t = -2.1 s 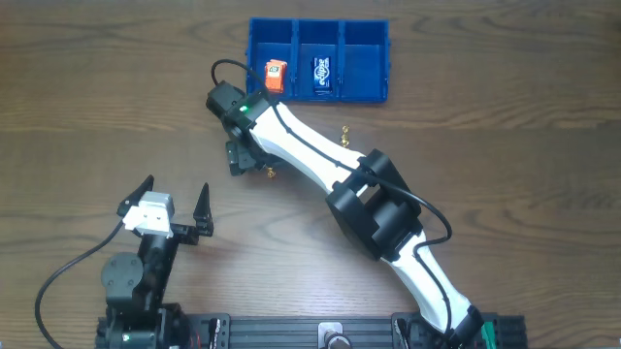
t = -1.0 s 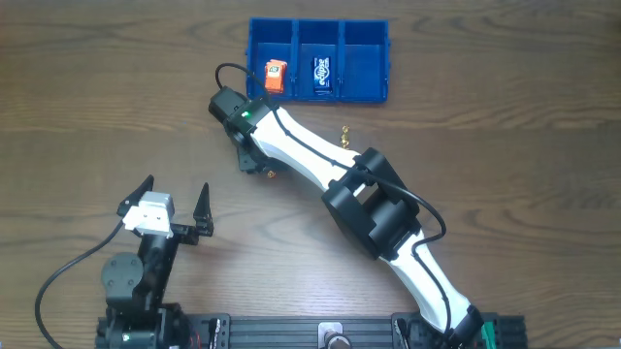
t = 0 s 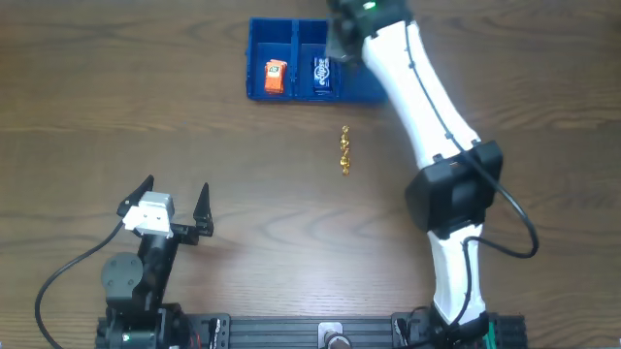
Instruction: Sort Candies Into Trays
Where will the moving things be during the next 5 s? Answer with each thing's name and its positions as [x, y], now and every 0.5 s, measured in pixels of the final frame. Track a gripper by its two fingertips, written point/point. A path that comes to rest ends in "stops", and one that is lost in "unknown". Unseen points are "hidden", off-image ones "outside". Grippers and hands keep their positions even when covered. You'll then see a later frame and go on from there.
gold-wrapped candy: [344, 162] [344, 162] [344, 162] [344, 162] [344, 162] [344, 162] [344, 162] [343, 162] hidden hidden [361, 85]
robot's right gripper: [350, 49]/[357, 50] [375, 38]/[382, 39] [353, 46]/[391, 48] [344, 57]/[389, 58] [321, 143]/[366, 141] [321, 166]/[363, 167] [332, 160]/[353, 161] [341, 161]/[346, 161] [338, 100]/[344, 100] [368, 36]/[374, 36] [344, 50]/[388, 50]

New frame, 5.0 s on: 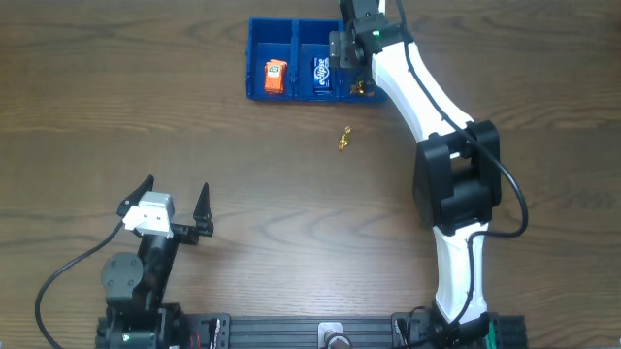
gold-wrapped candy: [344, 139] [344, 139] [344, 139] [344, 139] [344, 139] [345, 139] hidden hidden hidden [371, 80] [371, 80]
robot's right gripper: [344, 50]/[388, 50] [331, 92]/[380, 93] [326, 141]/[369, 143] [327, 141]/[363, 143] [336, 140]/[356, 141] [344, 138]/[346, 138] [353, 59]/[356, 59] [365, 29]/[373, 29] [345, 36]/[391, 34] [421, 7]/[486, 12] [447, 135]/[504, 145]

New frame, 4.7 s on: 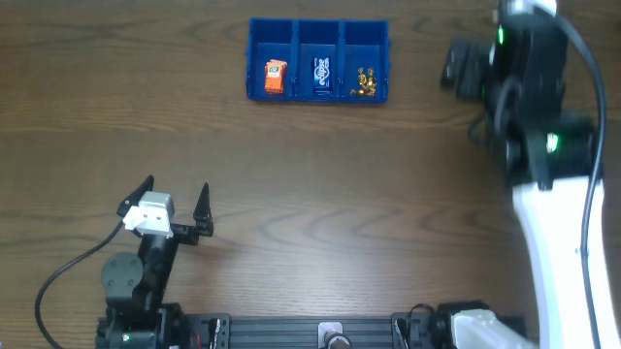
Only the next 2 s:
robot's right gripper: [459, 52]/[525, 62] [440, 153]/[494, 162] [436, 166]/[491, 169] [438, 175]/[493, 178] [438, 175]/[493, 178]

